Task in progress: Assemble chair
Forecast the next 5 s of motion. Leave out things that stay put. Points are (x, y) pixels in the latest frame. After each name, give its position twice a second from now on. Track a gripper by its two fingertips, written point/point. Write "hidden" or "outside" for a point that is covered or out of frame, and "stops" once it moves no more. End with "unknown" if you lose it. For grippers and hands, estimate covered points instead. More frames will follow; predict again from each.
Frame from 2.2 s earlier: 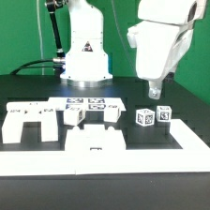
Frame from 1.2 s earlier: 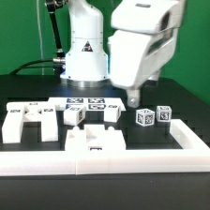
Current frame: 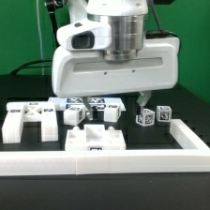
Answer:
white chair seat: (95, 140) (95, 140) (95, 140) (94, 141) (94, 141) (95, 141) (111, 141) (139, 141) (147, 142) stops
gripper: (97, 117)/(134, 114) (94, 128)/(132, 126) (100, 140)/(137, 138) (104, 143)/(131, 141) (117, 143)/(119, 143) (117, 143)/(119, 143) (137, 142)/(139, 141) (161, 143)/(163, 143) (171, 144)/(173, 144) (161, 142)/(174, 142) (141, 115)/(178, 112)

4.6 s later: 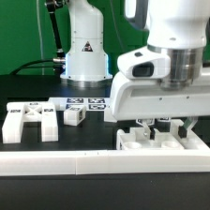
gripper: (154, 137)/(178, 136) (137, 112)/(174, 110) (127, 106)/(162, 104) (105, 98)/(138, 99) (100, 98)/(133, 98) (94, 99)/(124, 101) (89, 100)/(119, 101) (88, 100)/(117, 102) (91, 104)/(119, 106) (96, 107)/(125, 109) (97, 110)/(125, 112)

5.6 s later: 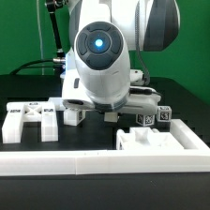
white chair leg with tags: (113, 112) (113, 112) (115, 103) (116, 102) (117, 105) (124, 98) (127, 98) (135, 96) (154, 106) (153, 107) (176, 114)
gripper: (105, 112)/(118, 113) (105, 112)/(118, 113) (108, 102)/(122, 102) (109, 109)/(122, 109) (109, 103)/(124, 103) (115, 92)/(131, 92) (118, 88)/(134, 87) (126, 84)/(143, 84) (145, 94)/(162, 93) (146, 95)/(163, 95) (167, 101)/(184, 101)

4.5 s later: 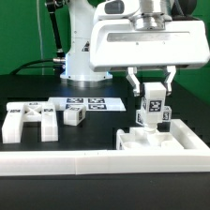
white chair seat: (149, 143) (149, 143) (148, 143) (146, 142) (145, 142) stops
white chair leg with tags: (153, 107) (176, 114) (177, 118) (173, 123) (170, 125) stops
gripper: (146, 95)/(163, 95) (167, 101)/(184, 101) (168, 105)/(185, 104) (163, 111)/(180, 110) (163, 113)/(179, 112) (155, 113)/(183, 112) (150, 111)/(187, 109) (151, 105)/(188, 103) (150, 113)/(186, 110) (151, 112)/(188, 107) (158, 111)/(180, 108)

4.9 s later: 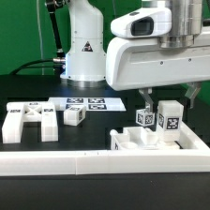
white chair seat: (144, 142) (144, 142) (149, 142) (155, 141) (158, 141) (160, 141) (162, 142) stops
white chair leg with tags: (170, 124) (169, 124) (172, 125) (176, 126) (178, 126) (181, 126) (184, 126) stops
gripper: (155, 111)/(183, 107) (161, 110)/(177, 108) (163, 109)/(181, 110) (168, 109)/(185, 112) (178, 109)/(189, 113) (181, 109)/(189, 113) (174, 107)/(199, 115) (168, 110)/(207, 113) (165, 112)/(207, 111) (170, 113)/(201, 110) (176, 112)/(194, 111)

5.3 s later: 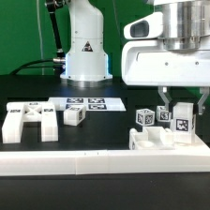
white chair leg with tags: (183, 126) (183, 126) (185, 127) (187, 127) stops
gripper: (176, 111)/(194, 112) (177, 111)/(191, 114) (180, 110)/(189, 114) (173, 108)/(201, 116) (170, 110)/(208, 113) (169, 112)/outside (170, 112)/(205, 110) (179, 112)/(196, 111) (178, 111)/(195, 113) (180, 111)/(192, 114) (176, 110)/(199, 116)

